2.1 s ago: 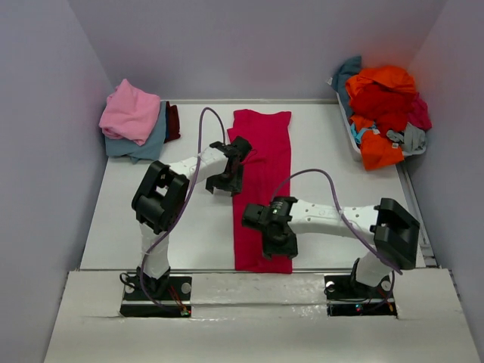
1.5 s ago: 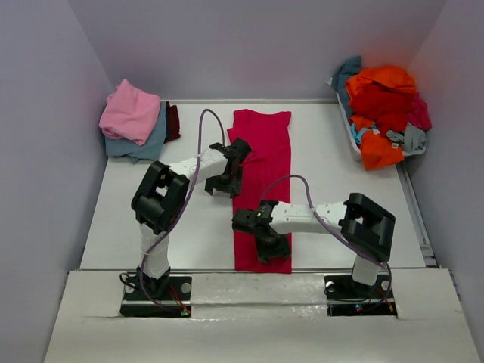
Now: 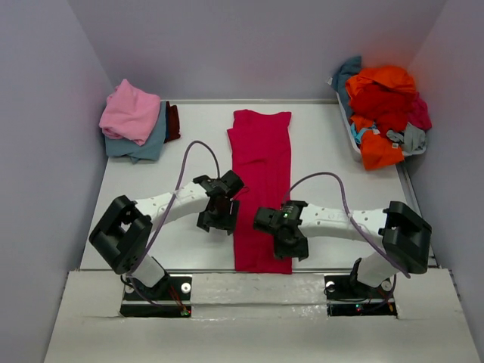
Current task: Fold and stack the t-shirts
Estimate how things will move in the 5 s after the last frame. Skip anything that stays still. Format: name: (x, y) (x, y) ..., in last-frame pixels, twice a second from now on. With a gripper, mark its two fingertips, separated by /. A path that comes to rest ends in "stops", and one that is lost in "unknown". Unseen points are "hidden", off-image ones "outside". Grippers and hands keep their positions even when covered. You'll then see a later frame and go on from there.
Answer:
robot's left gripper: (210, 230)/(229, 233) (217, 251)/(236, 255) (223, 262)/(241, 265) (233, 267)/(251, 269) (234, 271)/(250, 272) (228, 264)/(244, 265) (239, 265)/(254, 266) (237, 266)/(248, 267) (236, 265)/(245, 266) (242, 266)/(250, 267) (242, 264)/(245, 265)
robot's right gripper: (284, 259)/(298, 258) (283, 269)/(296, 269) (282, 270)/(295, 270) (282, 270)/(294, 270) (283, 269)/(291, 269) (283, 269)/(290, 269) (283, 269)/(290, 269) (285, 268)/(288, 268) stops

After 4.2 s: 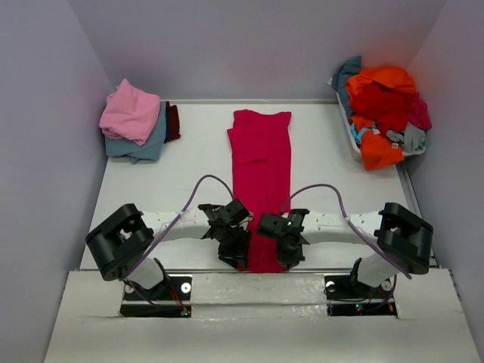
crimson t-shirt: (262, 191) (262, 191) (262, 189) (261, 188) (260, 187) (259, 183) (259, 175) (259, 170) (259, 166) (258, 163) (257, 159)
robot's left gripper: (238, 266)/(247, 267) (243, 265)/(249, 266) (243, 263)/(243, 263) (232, 251)/(232, 251) (233, 259)/(233, 259) (236, 250)/(236, 250) (233, 220)/(233, 220) (236, 198)/(236, 198) (235, 180)/(235, 180) (235, 174)/(235, 174) (236, 163)/(236, 163)
robot's right gripper: (286, 267)/(287, 267) (286, 267)/(287, 267) (286, 266)/(287, 266) (285, 257)/(285, 257) (288, 252)/(289, 252) (289, 245)/(289, 245) (290, 222)/(290, 222) (287, 198)/(287, 198) (283, 178)/(284, 178) (282, 174)/(282, 174) (281, 164)/(281, 164)

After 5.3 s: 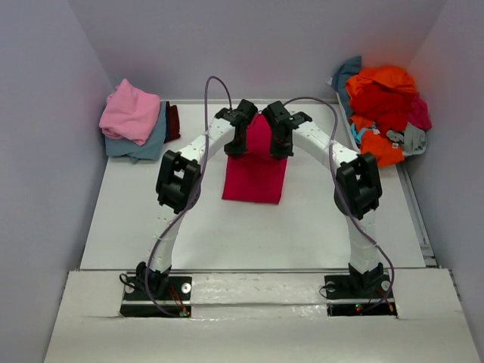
robot's left gripper: (235, 157)/(235, 157) (223, 160)/(238, 161) (218, 159)/(236, 160) (213, 156)/(231, 157) (208, 187)/(226, 189) (213, 189)/(231, 190) (221, 192)/(239, 193) (223, 194)/(239, 194) (230, 196)/(233, 196) (232, 196)/(232, 196) (229, 199)/(229, 199)
robot's right gripper: (279, 158)/(279, 158) (274, 160)/(283, 161) (271, 158)/(287, 159) (272, 154)/(287, 156) (273, 182)/(287, 183) (275, 199)/(288, 201) (269, 198)/(282, 201) (269, 202)/(282, 205) (272, 203)/(277, 204) (274, 203)/(274, 203) (275, 199)/(275, 199)

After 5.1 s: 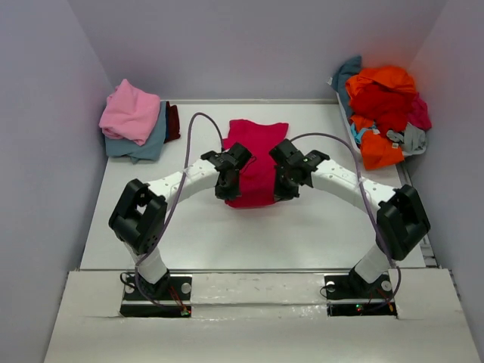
crimson t-shirt: (255, 164) (257, 178) (258, 187) (254, 187) (252, 180) (253, 181) (250, 174) (248, 170) stops
robot's left gripper: (230, 199)/(230, 199) (232, 207)/(232, 207) (227, 211)/(227, 211) (229, 187)/(229, 187) (230, 158)/(230, 158) (234, 160)/(234, 160) (230, 151)/(230, 151) (218, 153)/(235, 152) (212, 153)/(231, 151) (207, 158)/(227, 157) (213, 167)/(233, 167)
robot's right gripper: (276, 199)/(276, 199) (283, 207)/(283, 207) (287, 214)/(287, 214) (284, 199)/(284, 199) (285, 167)/(285, 167) (283, 166)/(283, 166) (279, 156)/(279, 156) (269, 157)/(285, 158) (270, 151)/(289, 153) (271, 157)/(287, 159) (266, 167)/(281, 169)

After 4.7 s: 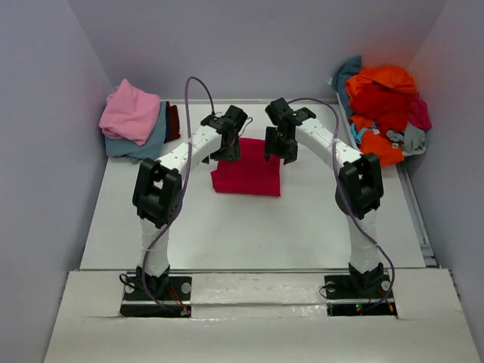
robot's left gripper: (209, 162)/(229, 162) (213, 171)/(233, 170) (214, 177)/(234, 176) (212, 175)/(232, 173) (214, 166)/(234, 164) (216, 166)/(235, 163) (210, 178)/(229, 174) (208, 180)/(227, 174) (214, 176)/(231, 169) (223, 174)/(238, 166) (232, 176)/(245, 167)
robot's right gripper: (269, 161)/(284, 162) (265, 167)/(281, 169) (265, 178)/(280, 180) (263, 172)/(278, 174) (263, 160)/(278, 161) (260, 167)/(274, 168) (261, 181)/(273, 182) stops

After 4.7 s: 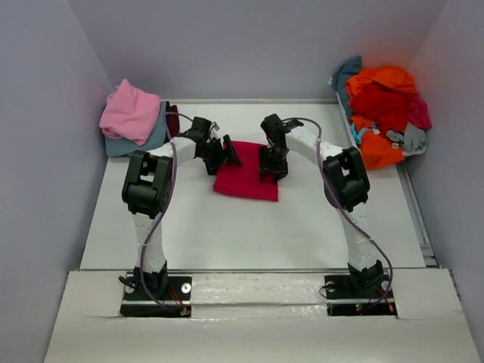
crimson t-shirt: (247, 171) (249, 172) (250, 173) (249, 166) (242, 148) (223, 124) (191, 85) (159, 89) (136, 78) (135, 97) (134, 102)
robot's left gripper: (227, 174)/(242, 166) (235, 177)/(244, 171) (239, 178)/(241, 177) (239, 168)/(240, 167) (235, 146)/(237, 145) (220, 119)/(222, 118) (186, 81)/(188, 80) (151, 82)/(153, 81) (125, 72)/(126, 71) (123, 102)/(125, 100) (117, 104)/(120, 101)
robot's right gripper: (260, 181)/(273, 182) (260, 181)/(273, 182) (260, 181)/(273, 182) (267, 171)/(285, 173) (278, 166)/(296, 170) (283, 182)/(301, 186) (286, 185)/(304, 188) (286, 182)/(305, 185) (286, 182)/(305, 185) (285, 182)/(304, 184) (283, 179)/(302, 181)

